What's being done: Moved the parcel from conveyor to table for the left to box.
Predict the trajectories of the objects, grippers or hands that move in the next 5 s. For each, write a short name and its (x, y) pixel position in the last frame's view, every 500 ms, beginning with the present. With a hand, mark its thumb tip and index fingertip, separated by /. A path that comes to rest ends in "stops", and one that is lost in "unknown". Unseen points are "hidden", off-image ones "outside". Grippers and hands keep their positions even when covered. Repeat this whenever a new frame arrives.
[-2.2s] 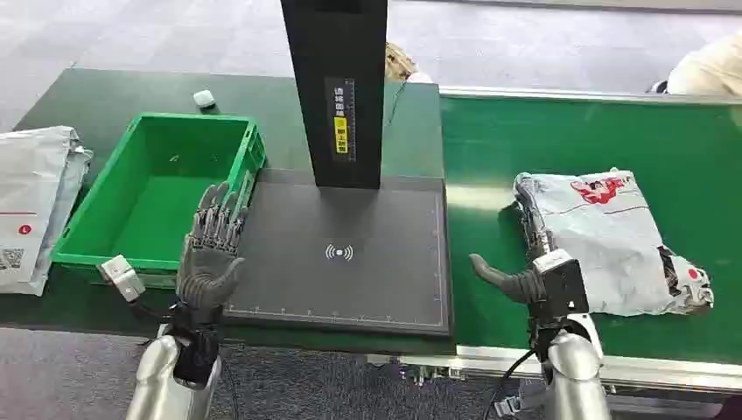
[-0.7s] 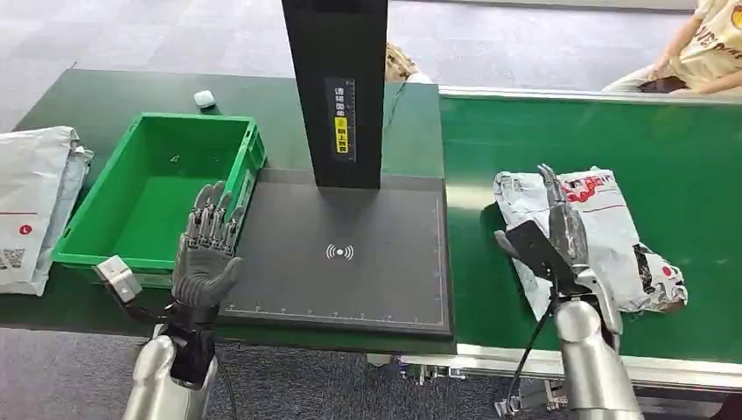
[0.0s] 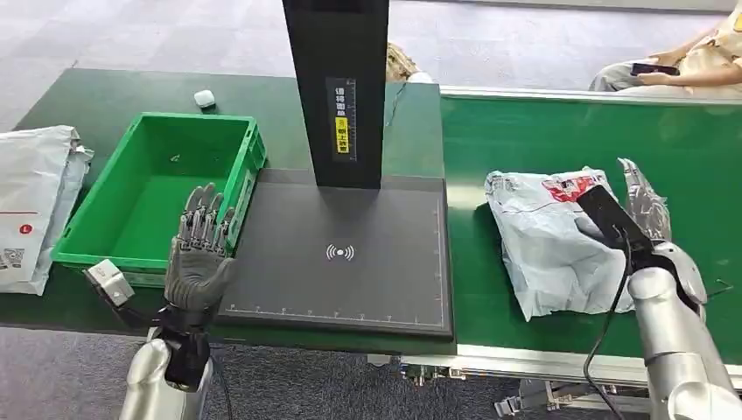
white plastic parcel with red print and black tape: (569, 244) (563, 244) (561, 241) (559, 239) (583, 203) (626, 145) (698, 143) (678, 127) (463, 145) (342, 192) (339, 229)
left robot hand: (231, 261)/(232, 209) (236, 255)/(239, 205) (238, 253)/(241, 204) (240, 251)/(243, 203) (237, 253)/(239, 205) (231, 258)/(231, 210) (235, 253)/(235, 204) (244, 246)/(246, 196) (248, 245)/(247, 194) (245, 249)/(242, 199) (238, 255)/(235, 205)
right robot hand: (577, 223)/(621, 160) (576, 276)/(618, 238) (574, 273)/(604, 241) (572, 269)/(591, 245) (583, 244)/(596, 224) (602, 205)/(613, 188) (680, 204)/(692, 184) (674, 194)/(696, 169) (516, 206)/(524, 165) (426, 228)/(416, 185) (410, 237)/(395, 208)
seated person's hand: (646, 74)/(636, 79) (652, 84)/(641, 88) outside outside outside outside (665, 52)/(656, 58) outside (643, 74)/(635, 82) outside outside

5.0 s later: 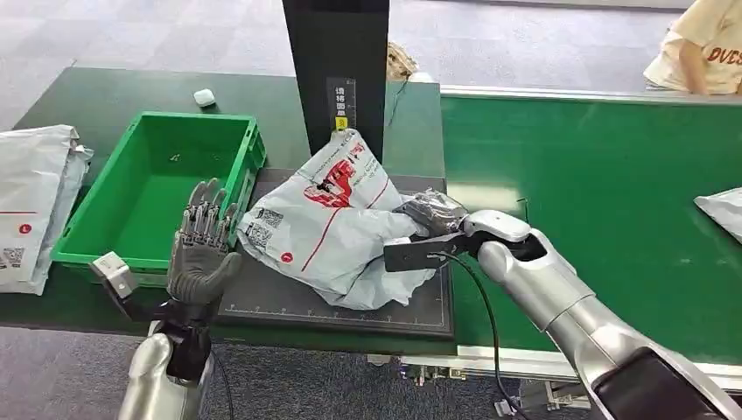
white plastic parcel with red print and black tape: (339, 229) (341, 235) (344, 242) (347, 247) (352, 249) (352, 249) (352, 249) (352, 250) (356, 252) (363, 254) (365, 255)
white plastic parcel with red print: (733, 219) (733, 222) (733, 224) (732, 226) (730, 230) (729, 232) (727, 235) (723, 238) (718, 240) (713, 242) (708, 244)
left robot hand: (238, 255)/(235, 205) (238, 254)/(235, 204) (238, 252)/(235, 203) (251, 245)/(251, 193) (301, 218)/(312, 161) (282, 229)/(286, 172) (264, 243)/(260, 184) (332, 268)/(316, 197) (384, 297)/(380, 221) (387, 307)/(386, 240) (377, 301)/(373, 251)
right robot hand: (410, 237)/(395, 208) (407, 239)/(389, 199) (405, 241)/(382, 191) (419, 248)/(402, 182) (477, 274)/(503, 189) (485, 241)/(536, 148) (487, 212)/(554, 112) (497, 212)/(573, 107) (496, 207)/(576, 102) (494, 209)/(572, 106) (490, 213)/(566, 111)
reaching person's hand: outside outside outside outside outside outside outside outside (265, 49)/(251, 67) (242, 85)/(220, 100) (240, 101)/(224, 116)
seated person's hand: outside outside (661, 85)/(647, 91) (650, 78)/(640, 83) (647, 64)/(636, 71) (664, 77)/(654, 82) (683, 91)/(672, 95) outside outside (673, 79)/(660, 85) (647, 57)/(638, 64)

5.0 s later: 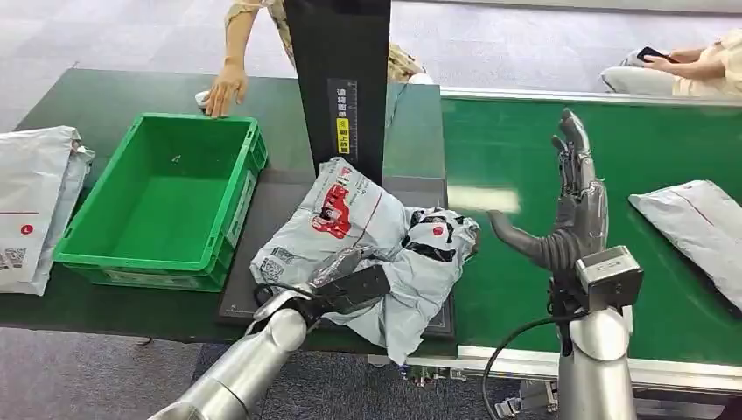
white plastic parcel with red print and black tape: (365, 255) (318, 217) (243, 170) (163, 145) (150, 156) (131, 176) (120, 153) (123, 81) (125, 9) (321, 7) (517, 5)
white plastic parcel with red print: (708, 244) (703, 245) (697, 245) (691, 245) (685, 245) (679, 245) (673, 245) (667, 245) (661, 245) (655, 245) (649, 245)
left robot hand: (377, 301)/(373, 251) (299, 245)/(277, 205) (238, 208)/(199, 175) (185, 187)/(148, 155) (183, 176)/(145, 146) (175, 166)/(139, 139) (158, 165)/(122, 130) (139, 164)/(99, 106) (119, 162)/(75, 82) (161, 178)/(133, 109) (203, 194)/(191, 136)
right robot hand: (490, 213)/(566, 111) (503, 220)/(582, 118) (510, 213)/(592, 112) (512, 217)/(596, 116) (507, 216)/(588, 115) (499, 212)/(575, 110) (498, 211)/(571, 111) (499, 213)/(572, 114) (500, 216)/(574, 118) (497, 215)/(567, 119) (493, 214)/(559, 119)
reaching person's hand: (240, 101)/(224, 116) (236, 100)/(223, 116) (231, 109)/(211, 121) outside outside (212, 110)/(188, 106) (204, 122)/(182, 113) outside outside outside outside
seated person's hand: (647, 57)/(638, 64) outside outside (653, 64)/(645, 70) (668, 88)/(659, 93) outside outside outside outside outside (620, 17)/(607, 28)

